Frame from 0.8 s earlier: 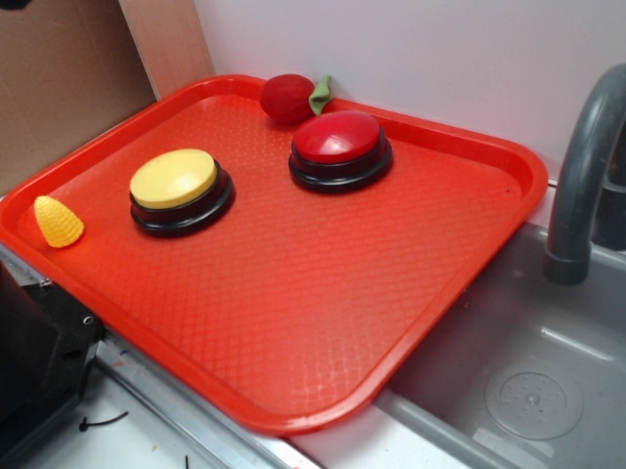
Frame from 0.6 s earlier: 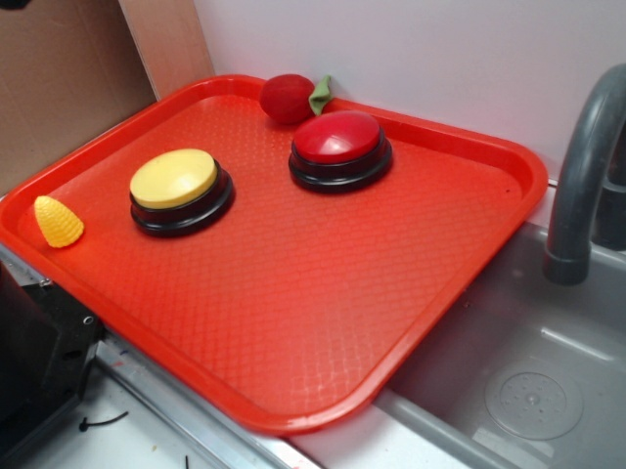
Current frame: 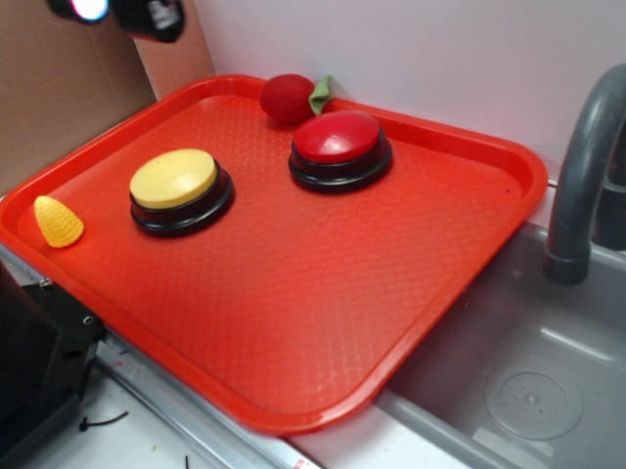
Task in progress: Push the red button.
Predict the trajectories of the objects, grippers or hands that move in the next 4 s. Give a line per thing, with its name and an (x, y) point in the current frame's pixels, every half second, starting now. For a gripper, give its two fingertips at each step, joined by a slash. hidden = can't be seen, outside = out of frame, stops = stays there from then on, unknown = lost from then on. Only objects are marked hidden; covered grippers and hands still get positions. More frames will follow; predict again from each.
robot's right gripper: (111, 20)/(171, 33) (151, 27)/(213, 38) (266, 64)/(329, 81) (308, 112)/(363, 137) (334, 127)/(384, 156) (308, 78)/(361, 109) (272, 60)/(328, 86) (257, 47)/(314, 71) (235, 35)/(294, 55)

